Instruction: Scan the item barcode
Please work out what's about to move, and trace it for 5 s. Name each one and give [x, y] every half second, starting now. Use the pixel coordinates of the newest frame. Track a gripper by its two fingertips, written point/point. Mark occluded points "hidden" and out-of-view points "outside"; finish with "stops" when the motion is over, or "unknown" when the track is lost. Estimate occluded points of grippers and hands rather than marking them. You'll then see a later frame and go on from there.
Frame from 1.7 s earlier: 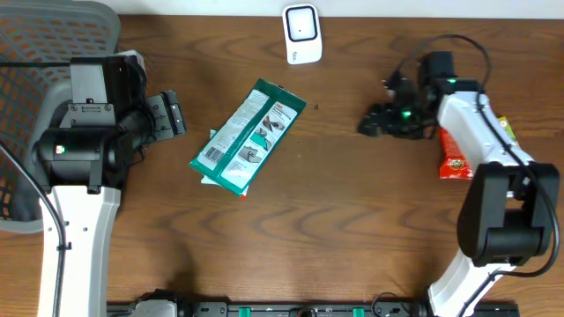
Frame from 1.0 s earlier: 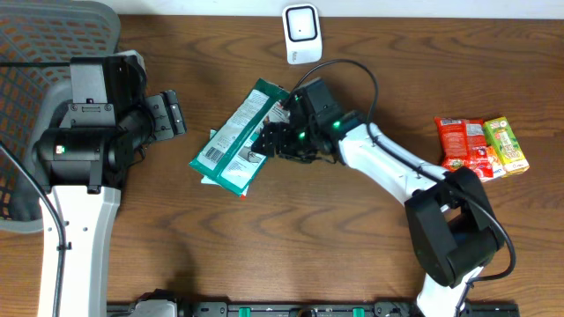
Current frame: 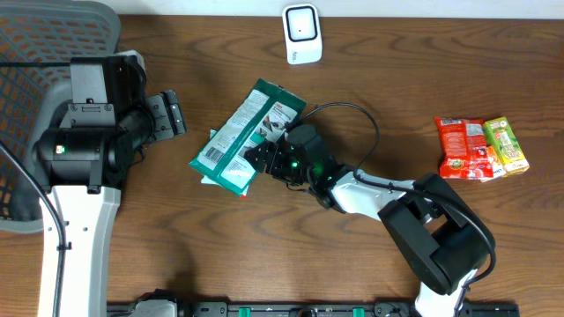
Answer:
large green and white pouch: [248, 137] [251, 139] [253, 142] [253, 145] [269, 151] [285, 156] [293, 159] [294, 159] [294, 159] [294, 159] [314, 149]
thin red stick sachet: [238, 167] hidden hidden hidden hidden [270, 188] [270, 188] [271, 188] stops
robot's left gripper: [133, 115]/[176, 107] [133, 115]/[176, 107] [133, 115]/[176, 107] [133, 115]/[176, 107] [133, 115]/[176, 107] [133, 115]/[176, 107] [133, 115]/[176, 107] [133, 115]/[176, 107] [133, 115]/[176, 107] [133, 115]/[176, 107] [144, 115]/[186, 107]
robot's right gripper: [246, 155]/[266, 165] [250, 154]/[255, 157] [258, 158]/[258, 158] [261, 162]/[261, 162] [299, 167]/[299, 167] [304, 177]/[304, 177] [308, 177]/[308, 177] [309, 177]/[309, 177] [309, 177]/[309, 177] [308, 177]/[308, 177] [323, 161]/[323, 161]

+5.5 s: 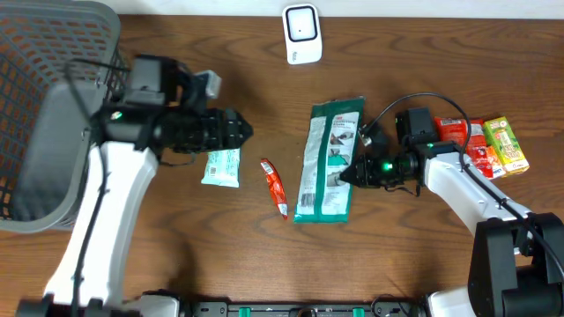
large green and white pouch: [329, 161] [331, 168] [331, 171] [332, 171] [331, 172] [330, 172] [330, 172] [331, 170] [334, 175] [340, 131] [326, 78]
robot's left gripper: [221, 135]/[252, 132] [280, 156]/[287, 156] [301, 166]/[304, 166] [300, 174]/[303, 174] [304, 176]/[308, 176] [303, 176]/[306, 176] [303, 175]/[307, 175] [304, 172]/[308, 172] [275, 129]/[279, 129] [195, 99]/[202, 98] [146, 105]/[169, 97]
robot's right gripper: [342, 178]/[342, 178] [348, 189]/[348, 189] [348, 189]/[348, 189] [346, 189]/[350, 189] [342, 191]/[354, 193] [331, 186]/[339, 188] [327, 188]/[333, 190] [321, 188]/[325, 188] [329, 195]/[329, 195] [353, 157]/[353, 157] [341, 103]/[341, 103]

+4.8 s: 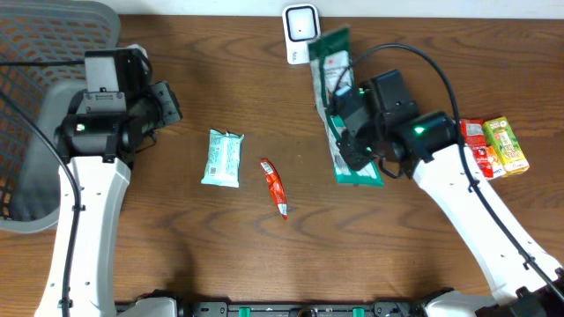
large green and white pouch: [344, 107] [305, 43] [273, 19] [269, 19] [264, 19] [264, 19] [285, 19] [363, 63] [395, 114] [395, 133] [390, 138]
robot's left gripper: [155, 104]/[173, 97] [139, 108]/[176, 94] stops
robot's right gripper: [343, 139]/[343, 139] [336, 73]/[336, 73] [303, 40]/[303, 40] [280, 15]/[280, 15] [292, 19]/[292, 19] [288, 20]/[288, 20] [302, 18]/[302, 18] [379, 79]/[379, 79] [395, 148]/[395, 148] [391, 158]/[425, 153] [377, 127]/[390, 126]

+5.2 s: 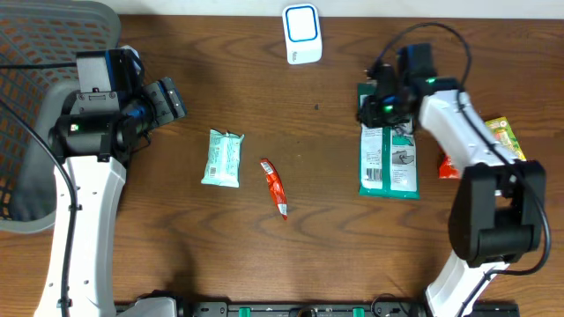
large green and white pouch: [388, 141] [397, 144] [411, 146] stops
thin red stick sachet: [275, 188] [275, 188] [275, 188] [275, 188] [275, 188] [275, 188] [275, 188] [278, 184] [280, 173] [292, 173] [302, 175]
robot's right gripper: [354, 117]/[361, 116] [361, 138]/[371, 137] [399, 146]/[411, 146] [349, 126]/[362, 125] [287, 161]/[299, 155] [272, 187]/[286, 179] [273, 201]/[283, 195] [281, 199]/[281, 199] [282, 172]/[282, 172] [293, 186]/[293, 186] [307, 188]/[310, 188]

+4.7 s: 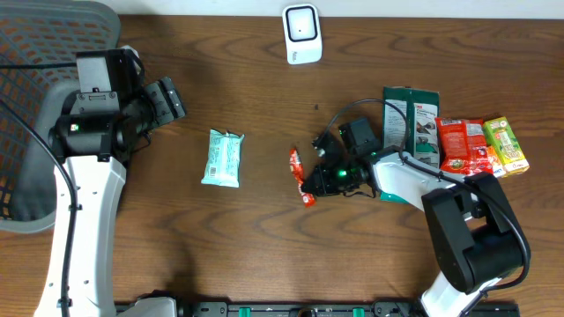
thin red stick sachet: [300, 177] [302, 174] [309, 173] [319, 172] stops
robot's left gripper: [138, 109]/[177, 95] [138, 109]/[177, 95] [138, 109]/[177, 95] [138, 109]/[177, 95] [138, 109]/[177, 95] [139, 109]/[177, 95] [138, 109]/[177, 95] [145, 102]/[181, 89] [240, 151]/[253, 149] [300, 171]/[301, 171] [323, 188]/[324, 188]
robot's right gripper: [304, 189]/[304, 189] [305, 186]/[312, 187] [312, 185]/[320, 186] [322, 183]/[329, 185] [327, 152]/[327, 152] [322, 150]/[322, 150] [319, 150]/[319, 150] stops

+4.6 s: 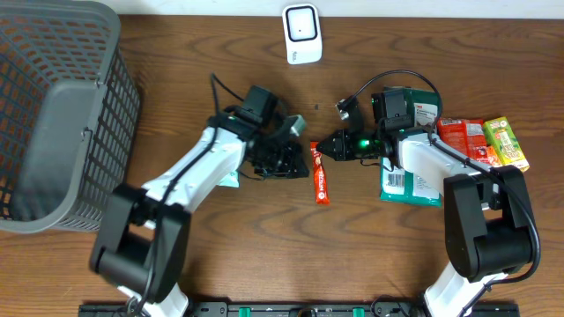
thin red stick sachet: [319, 172] [319, 172] [319, 172] [319, 171] [318, 171] [316, 171] [316, 171] [307, 171] [307, 171] [309, 173] hidden
robot's left gripper: [308, 175]/[309, 175] [322, 190]/[323, 190] [320, 189]/[321, 189] [319, 186]/[320, 186] [317, 183]/[318, 183] [315, 184]/[316, 184] [314, 184]/[315, 184] [300, 173]/[307, 172] [254, 168]/[256, 168] [230, 167]/[233, 167] [230, 167]/[233, 167]
robot's right gripper: [317, 148]/[317, 148] [317, 148]/[317, 148] [314, 155]/[314, 155] [314, 156]/[314, 156] [317, 158]/[317, 158] [315, 151]/[315, 151] [318, 147]/[318, 147] [323, 136]/[323, 136] [293, 166]/[293, 166] [292, 189]/[292, 189] [320, 180]/[323, 179]

